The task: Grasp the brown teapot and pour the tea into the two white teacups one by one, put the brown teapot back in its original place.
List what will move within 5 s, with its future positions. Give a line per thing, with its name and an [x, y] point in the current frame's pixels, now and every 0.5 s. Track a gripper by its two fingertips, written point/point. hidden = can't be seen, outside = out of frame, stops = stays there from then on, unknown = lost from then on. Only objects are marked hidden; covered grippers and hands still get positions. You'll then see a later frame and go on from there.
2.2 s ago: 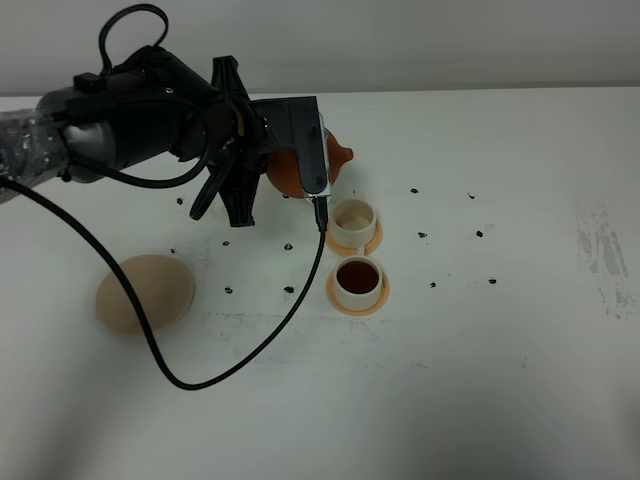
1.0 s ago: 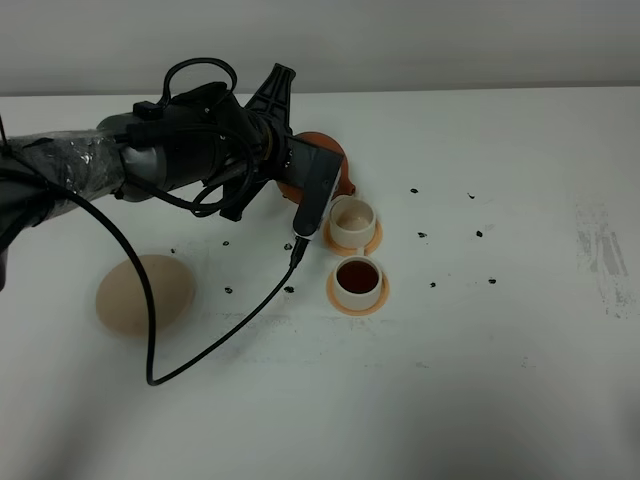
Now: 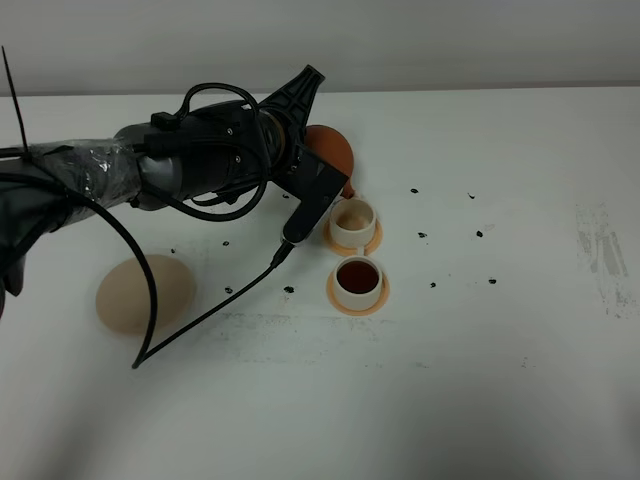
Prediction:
brown clay teapot: [318, 160] [322, 156] [324, 155] [326, 153] [325, 153] [329, 154] [332, 153] [333, 151] [335, 149] [339, 149] [343, 153]
black robot gripper: [287, 127]/[285, 139] [293, 121]/[291, 133] [296, 119]/[294, 131] [300, 116]/[298, 128] [302, 115]/[300, 127] [307, 114]/[305, 126] [311, 113]/[309, 125] [313, 111]/[311, 123] [316, 108]/[314, 120] [322, 108]/[320, 120] [327, 111]/[325, 123]

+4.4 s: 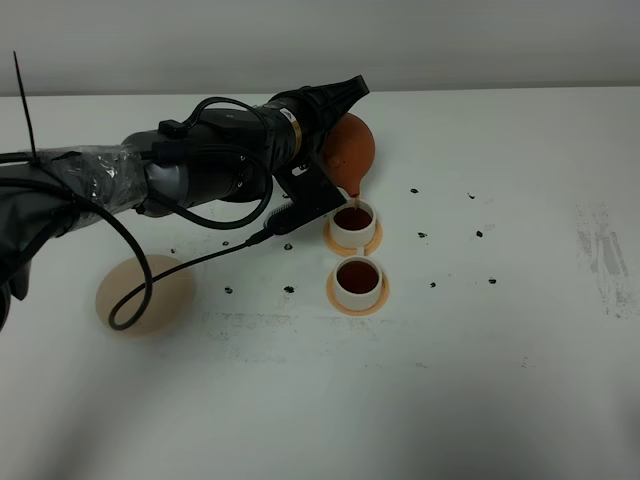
brown clay teapot: [338, 148] [342, 152] [345, 156] [331, 155] [311, 153] [292, 151] [274, 187] [256, 224] [230, 204] [134, 255] [127, 279]
black robot gripper: [320, 107]/[318, 119] [326, 110]/[324, 122] [332, 113]/[330, 125] [310, 123]/[308, 135] [280, 134]/[279, 146] [250, 146]/[249, 158] [236, 193]/[240, 203] [222, 242]/[231, 249] [193, 223]/[203, 230] [98, 284]/[110, 291] [94, 309]/[106, 315]

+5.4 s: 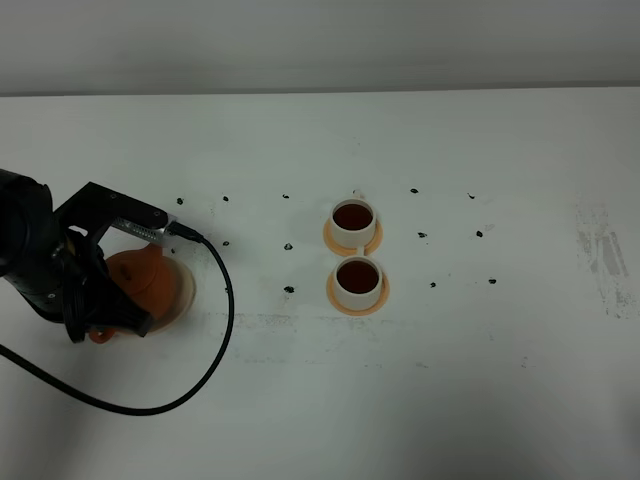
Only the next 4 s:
black robot gripper: [102, 317]/[114, 323] [93, 316]/[105, 322] [72, 272]/[108, 291] outside outside outside outside outside outside

